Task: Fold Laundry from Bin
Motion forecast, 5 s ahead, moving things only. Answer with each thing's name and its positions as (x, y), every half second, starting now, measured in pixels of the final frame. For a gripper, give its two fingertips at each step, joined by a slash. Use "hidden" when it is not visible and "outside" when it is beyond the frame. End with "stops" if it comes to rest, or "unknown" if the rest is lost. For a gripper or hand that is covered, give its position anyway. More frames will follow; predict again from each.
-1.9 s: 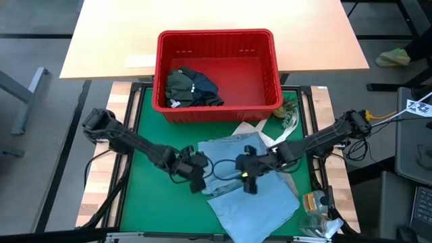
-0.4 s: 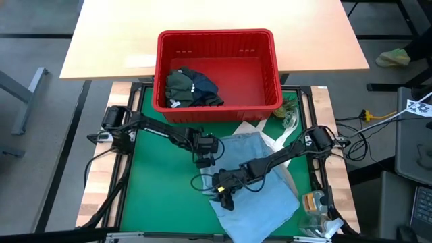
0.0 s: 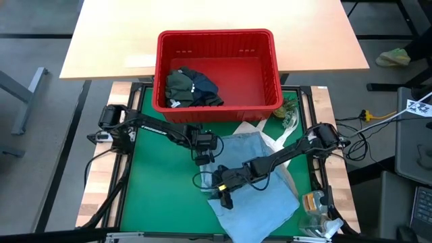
robot's left gripper: (206, 145)/(206, 145) (206, 143)/(206, 143) (203, 166)/(203, 168) (206, 177)/(206, 180) (206, 184)/(206, 184) (201, 193)/(201, 193) (205, 202)/(205, 202) (203, 205)/(203, 205) (204, 192)/(204, 192) (205, 189)/(205, 189) (205, 189)/(205, 189)
robot's right gripper: (211, 199)/(211, 191) (210, 199)/(210, 190) (216, 192)/(216, 183) (209, 169)/(211, 161) (205, 169)/(206, 161) (205, 163)/(208, 156) (205, 161)/(209, 154) (206, 159)/(209, 152) (213, 165)/(215, 157) (242, 172)/(243, 164) (254, 170)/(256, 162)

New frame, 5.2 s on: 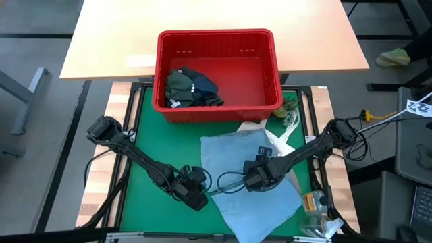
robot's left gripper: (205, 188)/(205, 188) (213, 182)/(213, 182) (215, 182)/(215, 182) (214, 186)/(214, 186) (213, 176)/(213, 176) (216, 149)/(216, 149) (209, 145)/(209, 145) (209, 144)/(209, 144) (210, 167)/(210, 167) (215, 188)/(215, 188) (211, 198)/(211, 198)
robot's right gripper: (255, 170)/(257, 161) (255, 169)/(257, 160) (261, 165)/(264, 157) (265, 166)/(268, 159) (257, 154)/(259, 146) (260, 135)/(264, 128) (263, 136)/(266, 129) (262, 133)/(265, 126) (261, 160)/(262, 151) (255, 200)/(253, 190) (248, 199)/(246, 189)

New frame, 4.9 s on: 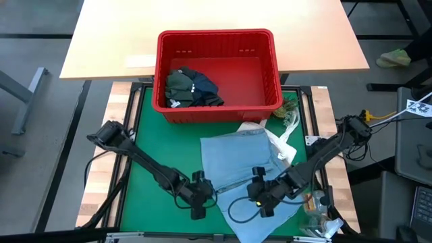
light blue jeans: (250, 185) (250, 185) (248, 184) (246, 181) (243, 178) stops
folded beige garment: (268, 186) (268, 186) (266, 186) (263, 186) stops
robot's left gripper: (211, 198)/(211, 198) (211, 193)/(211, 193) (208, 186)/(208, 186) (205, 176)/(205, 176) (195, 162)/(195, 162) (195, 163)/(195, 163) (196, 164)/(196, 164) (198, 165)/(198, 165) stops
robot's right gripper: (248, 199)/(247, 189) (242, 192)/(241, 183) (234, 176)/(234, 168) (234, 184)/(233, 176) (258, 213)/(255, 203) (277, 225)/(274, 214) (278, 223)/(276, 212) (275, 219)/(275, 203) (281, 217)/(280, 201) (278, 214)/(276, 199) (276, 210)/(275, 198)

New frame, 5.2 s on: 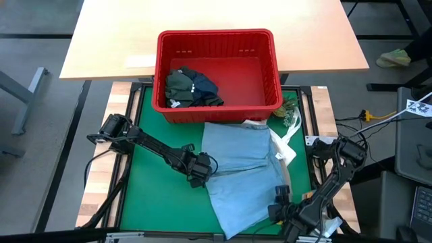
light blue jeans: (243, 178) (243, 178) (242, 178) (242, 178) (242, 178) (242, 178) (242, 178) (241, 178) (238, 181) (233, 185) (233, 185)
folded beige garment: (259, 186) (259, 186) (258, 186) (258, 186) (258, 186) (258, 186) (258, 186) (258, 187) (255, 189) (252, 192) (252, 192)
white cloth with straps: (263, 147) (263, 147) (261, 147) (261, 147) (261, 147) (261, 147) (261, 147) (261, 147) (259, 149) (255, 153) (255, 153)
robot's left gripper: (199, 165)/(199, 165) (204, 171)/(204, 171) (220, 194)/(221, 196) (218, 207)/(217, 216) (205, 197)/(205, 204) (207, 211)/(209, 216) (211, 203)/(214, 207) (213, 203)/(214, 203) (211, 206)/(211, 206) (199, 213)/(199, 214) (209, 222)/(209, 230)
robot's right gripper: (276, 207)/(275, 200) (274, 203)/(274, 201) (267, 198)/(267, 196) (270, 201)/(270, 199) (270, 201)/(270, 199) (270, 201)/(270, 199) (270, 201)/(270, 199) (270, 201)/(270, 200) (270, 201)/(270, 200) (265, 209)/(265, 207) (265, 209)/(265, 207)

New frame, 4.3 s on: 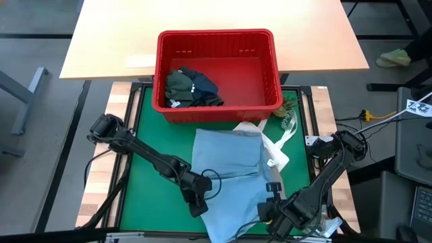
robot's left gripper: (201, 213)/(201, 213) (199, 215)/(200, 221) (213, 224)/(211, 232) (212, 228)/(210, 235) (210, 226)/(208, 235) (214, 219)/(211, 231) (217, 216)/(213, 228) (210, 231)/outside (207, 232)/outside (212, 234)/outside (214, 238)/outside
robot's right gripper: (266, 208)/(266, 206) (265, 209)/(265, 207) (265, 209)/(265, 207) (260, 206)/(260, 204) (255, 204)/(255, 202) (260, 209)/(259, 208) stops

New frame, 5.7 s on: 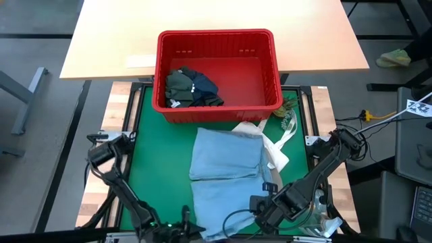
light blue jeans: (230, 184) (229, 175) (229, 160) (231, 157) stops
robot's left gripper: (206, 232)/(205, 232) (200, 203)/(200, 203) (191, 159)/(191, 160) (190, 140)/(191, 140) (195, 139)/(196, 140) (197, 137)/(197, 138) (195, 135)/(198, 139) (196, 136)/(199, 141) (202, 148)/(204, 153) (207, 136)/(210, 141) (206, 132)/(210, 136)
robot's right gripper: (261, 215)/(261, 213) (257, 192)/(258, 190) (250, 157)/(251, 155) (247, 133)/(248, 131) (251, 129)/(252, 128) (250, 128)/(251, 127) (249, 130)/(251, 127) (256, 124)/(259, 117) (257, 131)/(260, 124) (259, 143)/(261, 136) (263, 148)/(265, 142)

